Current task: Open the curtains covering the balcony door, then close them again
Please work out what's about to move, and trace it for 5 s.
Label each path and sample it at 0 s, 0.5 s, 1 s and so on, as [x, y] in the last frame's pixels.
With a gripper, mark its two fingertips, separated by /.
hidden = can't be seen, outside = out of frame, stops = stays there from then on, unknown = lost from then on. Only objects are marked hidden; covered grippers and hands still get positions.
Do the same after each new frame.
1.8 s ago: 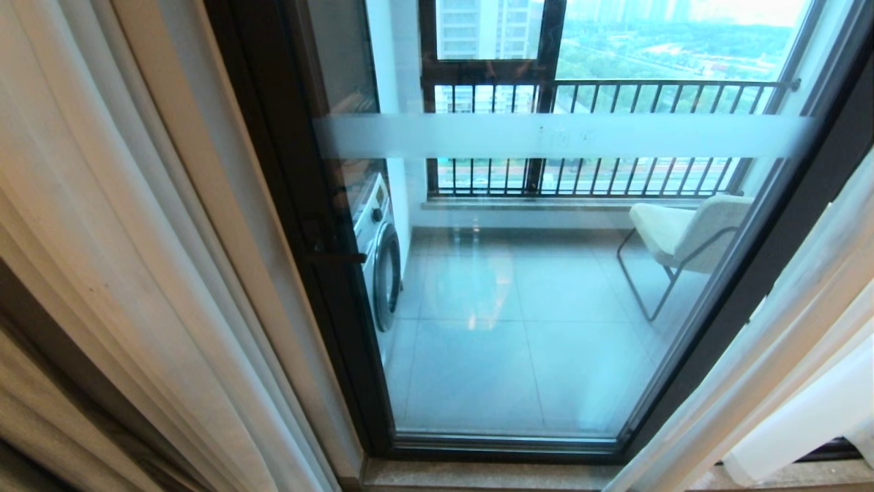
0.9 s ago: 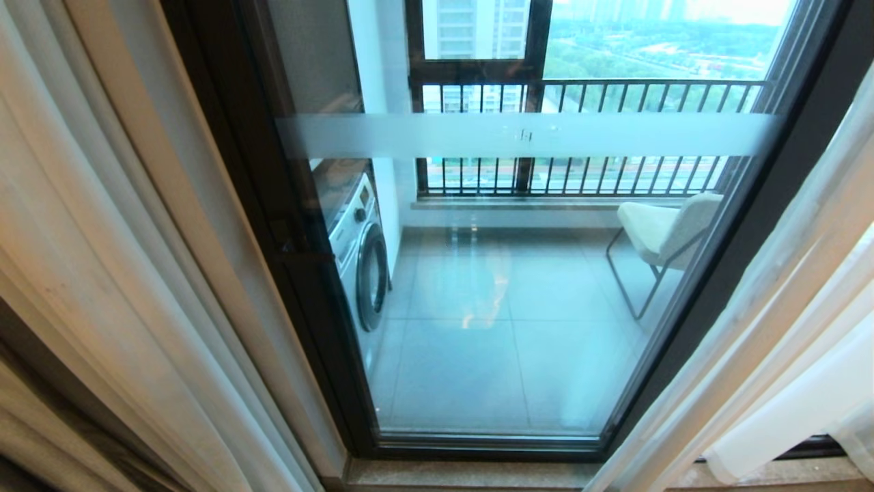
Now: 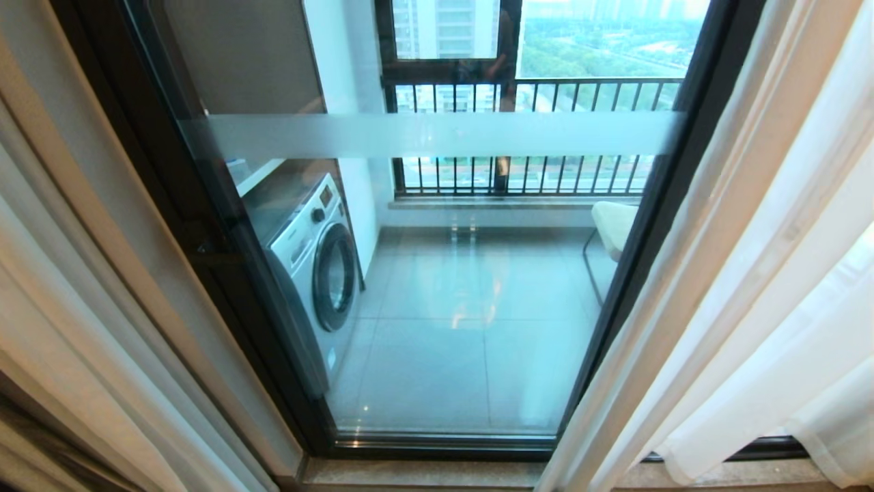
white sheer curtain: [755, 283] [736, 256] [721, 246] stops

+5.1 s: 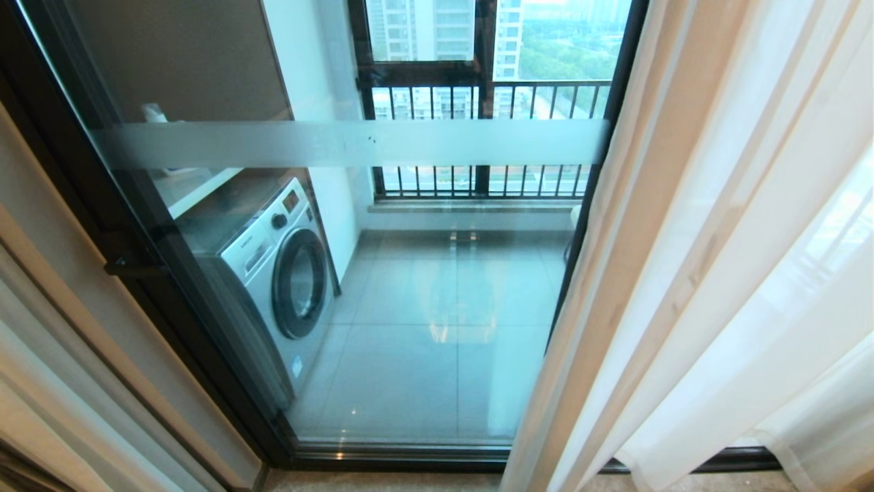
robot's right gripper: outside outside [779, 385]/[803, 349] [626, 352]/[664, 287] [544, 253]/[604, 208] [578, 287]/[642, 234] [621, 339]/[685, 277] [624, 277]/[702, 235] [582, 226]/[660, 199] [586, 210]/[665, 187] [593, 183]/[673, 164]

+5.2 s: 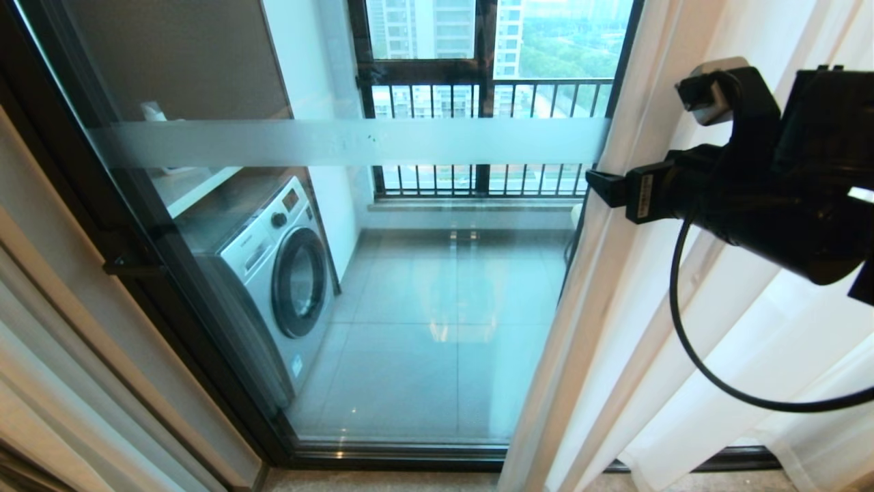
white sheer curtain: [722, 249] [722, 249] [721, 249] [721, 249] [719, 249] [720, 250] [729, 253] [734, 256] stops
robot's right gripper: [587, 175]/[667, 158] [580, 169]/[659, 154] [576, 166]/[654, 152] [601, 142]/[641, 137] [629, 118]/[632, 118] [650, 103]/[653, 103] [680, 97]/[683, 97] [697, 94]/[700, 94] [702, 88]/[705, 88] [707, 89]/[710, 89] [710, 88]/[713, 88]

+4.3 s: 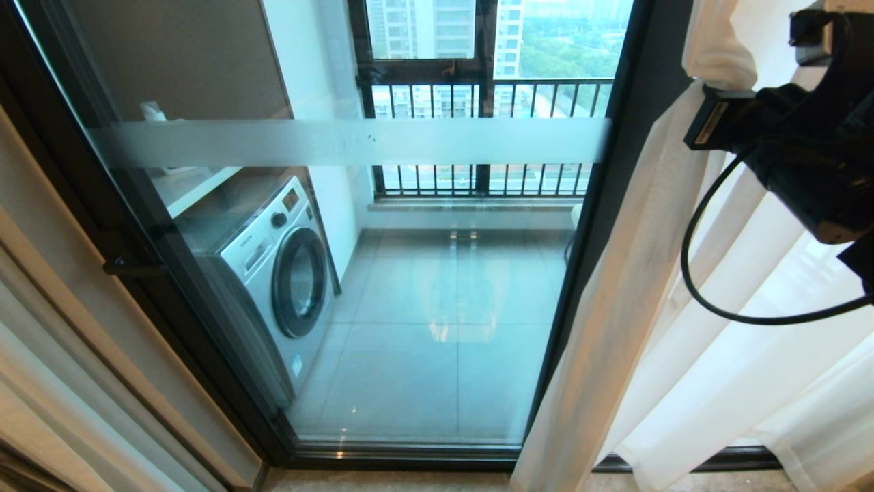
white sheer curtain: [743, 260] [738, 257] [734, 255] [731, 252] [729, 251] [714, 247] [694, 241] [676, 234] [658, 226] [642, 224] [626, 223]
robot's right gripper: [707, 88]/[709, 88] [708, 89]/[711, 89] [714, 87]/[717, 87] [716, 86]/[719, 86] [715, 87]/[718, 87] [715, 87]/[718, 87] [719, 86]/[722, 86] [719, 86]/[722, 86] [719, 87]/[722, 87] [722, 86]/[724, 86] [733, 76]/[736, 76]

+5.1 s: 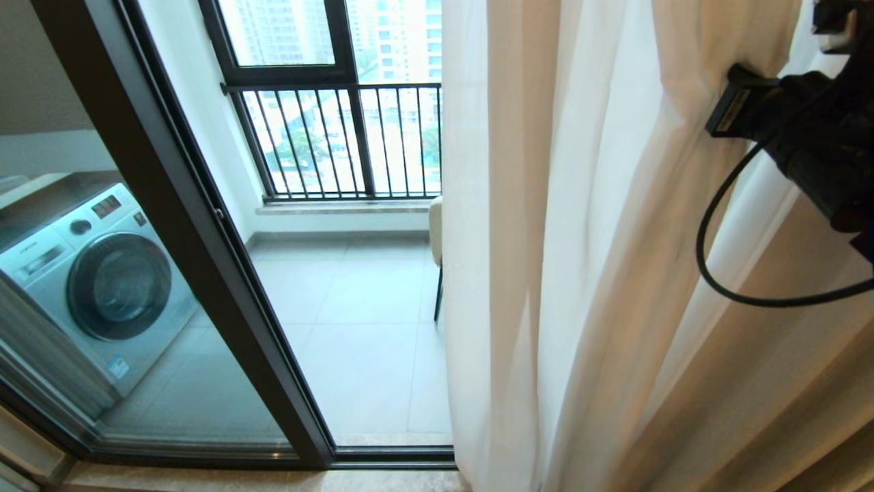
white sheer curtain: [624, 223] [626, 222] [628, 222] [643, 218] [680, 230] [717, 258] [750, 290] [771, 309] [778, 317] stops
robot's right gripper: [735, 75]/[738, 75] [780, 47]/[782, 47] [868, 30]/[872, 30] outside outside outside stops

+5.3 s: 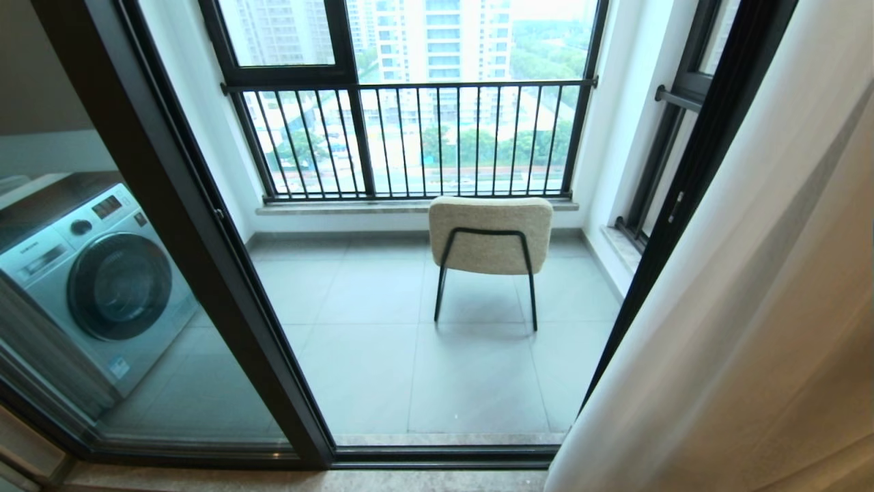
white sheer curtain: [776, 317] [774, 315] [773, 313] [756, 282] [733, 256] [724, 249] [726, 249] [723, 250] [724, 254] [734, 261] [743, 268]

